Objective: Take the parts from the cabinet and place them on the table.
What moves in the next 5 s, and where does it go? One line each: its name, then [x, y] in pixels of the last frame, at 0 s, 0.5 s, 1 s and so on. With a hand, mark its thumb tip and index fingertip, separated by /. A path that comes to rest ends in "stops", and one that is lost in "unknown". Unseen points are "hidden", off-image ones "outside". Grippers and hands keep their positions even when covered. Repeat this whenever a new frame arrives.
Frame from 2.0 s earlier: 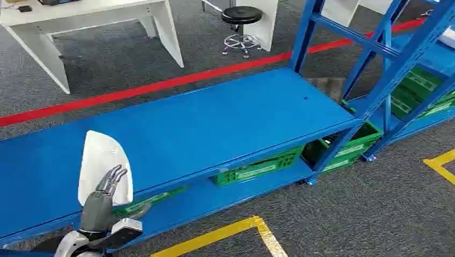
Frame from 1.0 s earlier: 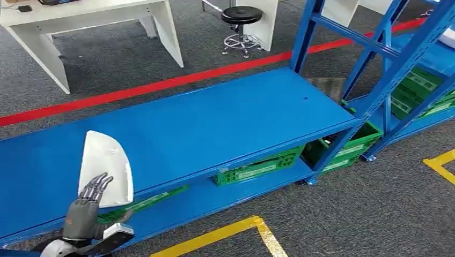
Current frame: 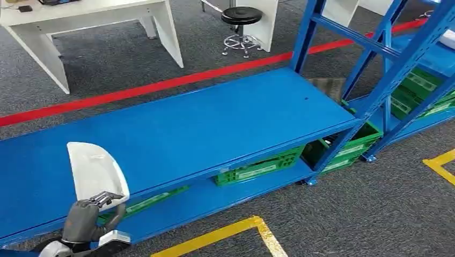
white curved plastic cover: [97, 175] [123, 173] [124, 165] [127, 163] [129, 162] [131, 160] [129, 161] stops
left five-fingered robot hand: [121, 203]/[124, 196] [124, 202]/[116, 194] [110, 204]/[96, 192] [110, 206]/[94, 193] [111, 208]/[93, 193] [111, 209]/[91, 194] [109, 209]/[89, 195] [112, 209]/[91, 193] [110, 210]/[88, 195] stops

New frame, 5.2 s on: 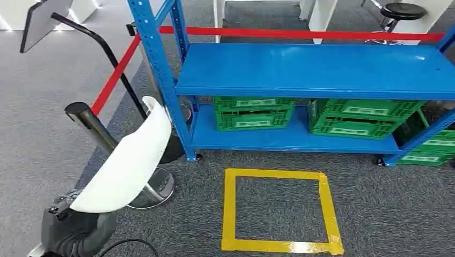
white curved plastic cover: [127, 160] [128, 162] [128, 162] [128, 161] [127, 162] [131, 163] [135, 163] [140, 168] stops
left five-fingered robot hand: [108, 211]/[87, 195] [109, 214]/[87, 197] [109, 214]/[88, 197] [109, 213]/[88, 196] [108, 214]/[87, 198] [111, 215]/[90, 198] [114, 215]/[93, 197] [118, 218]/[98, 200] stops

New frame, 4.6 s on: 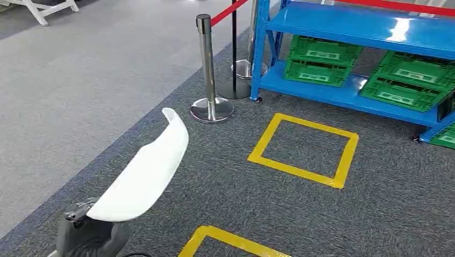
white curved plastic cover: [144, 170] [141, 169] [151, 169] [149, 169] [147, 168] [146, 168] [141, 167] [120, 168] [85, 165] [17, 164] [5, 166]
left five-fingered robot hand: [122, 219]/[102, 201] [120, 219]/[100, 201] [127, 219]/[109, 199] [127, 219]/[108, 199] [126, 219]/[108, 199] [125, 218]/[107, 199] [121, 218]/[102, 199] [106, 219]/[83, 201] [80, 219]/[54, 202] [28, 223]/[3, 206] [16, 225]/[0, 211]

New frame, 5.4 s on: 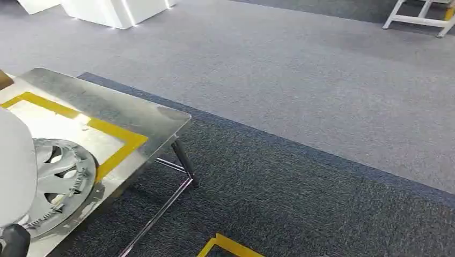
white curved plastic cover: [3, 169] [2, 172] [1, 172] [1, 169] hidden hidden hidden hidden [28, 168] [72, 158] [122, 151]
left five-fingered robot hand: [13, 227]/[0, 213] outside outside outside outside outside outside outside [58, 176]/[52, 168] [100, 173]/[100, 165] [132, 175]/[134, 162]

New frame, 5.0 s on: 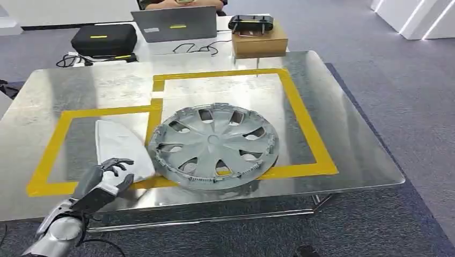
white curved plastic cover: [122, 151] [120, 155] [119, 156] [118, 156] [120, 156] [112, 151] [129, 135] [126, 120] [145, 104] [160, 88] [174, 72]
left five-fingered robot hand: [132, 175]/[134, 162] [135, 184]/[121, 153] [154, 204]/[128, 161] [178, 227]/[143, 177] [179, 227]/[141, 178] [181, 227]/[142, 180] [178, 229]/[140, 180] [180, 229]/[140, 179] [177, 229]/[134, 180] [143, 228]/[104, 190] [108, 227]/[75, 200]

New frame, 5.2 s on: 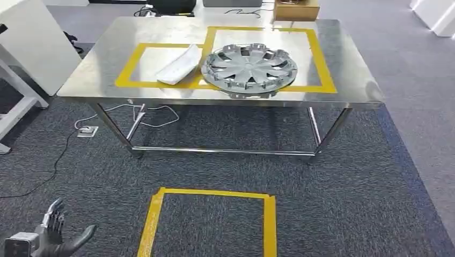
white curved plastic cover: [180, 66] [197, 55] [208, 46] [205, 37] [194, 30] [182, 25] [173, 20] [172, 15] [171, 9] [126, 12] [92, 16]
left five-fingered robot hand: [95, 226]/[63, 204] [90, 237]/[57, 218] [88, 242]/[55, 224] [89, 241]/[56, 222] [88, 240]/[55, 221] [89, 238]/[57, 219] [90, 236]/[59, 217] stops

